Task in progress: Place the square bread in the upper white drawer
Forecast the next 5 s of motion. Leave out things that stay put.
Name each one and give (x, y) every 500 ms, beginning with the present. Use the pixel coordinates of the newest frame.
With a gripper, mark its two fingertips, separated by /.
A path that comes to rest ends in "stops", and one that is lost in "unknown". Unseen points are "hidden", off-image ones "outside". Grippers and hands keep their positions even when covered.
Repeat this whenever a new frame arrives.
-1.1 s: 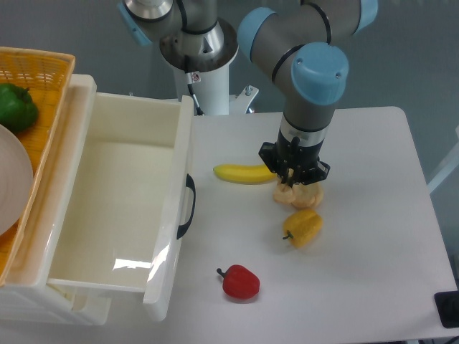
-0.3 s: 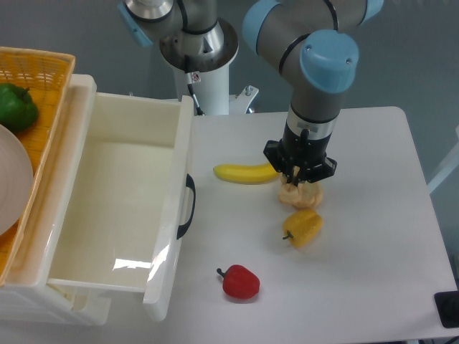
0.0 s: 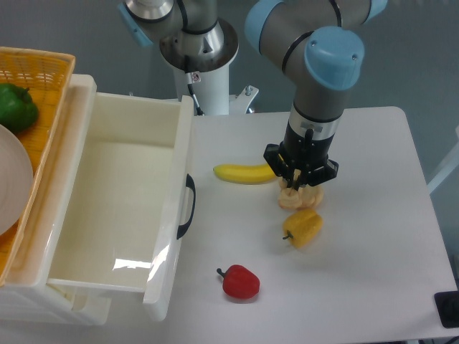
square bread: (288, 191) (283, 191) (265, 183) (231, 173) (197, 162) (161, 159) (150, 160) (146, 165) (142, 172) (138, 179) (136, 185)
gripper: (298, 193)/(290, 190) (294, 192)/(286, 190) (274, 184)/(265, 183) (261, 177)/(250, 177) (212, 156)/(199, 155) (170, 162)/(151, 159) (160, 166)/(131, 161) (160, 172)/(120, 164) (160, 174)/(110, 163) (149, 183)/(96, 170) (146, 189)/(94, 177)

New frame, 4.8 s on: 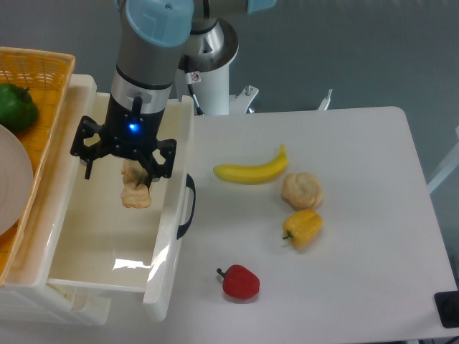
square bread: (136, 183) (138, 188) (143, 189) (147, 187) (149, 184) (152, 182) (151, 184) (140, 198) (119, 200) (114, 201) (114, 201)
gripper: (146, 189)/(94, 176) (148, 193)/(97, 180) (154, 193)/(102, 180) (156, 191)/(105, 178) (159, 189)/(107, 177) (164, 185)/(113, 174) (166, 185)/(115, 174) (160, 180)/(108, 169) (191, 180)/(139, 173) (250, 175)/(199, 169) (312, 162)/(265, 153)

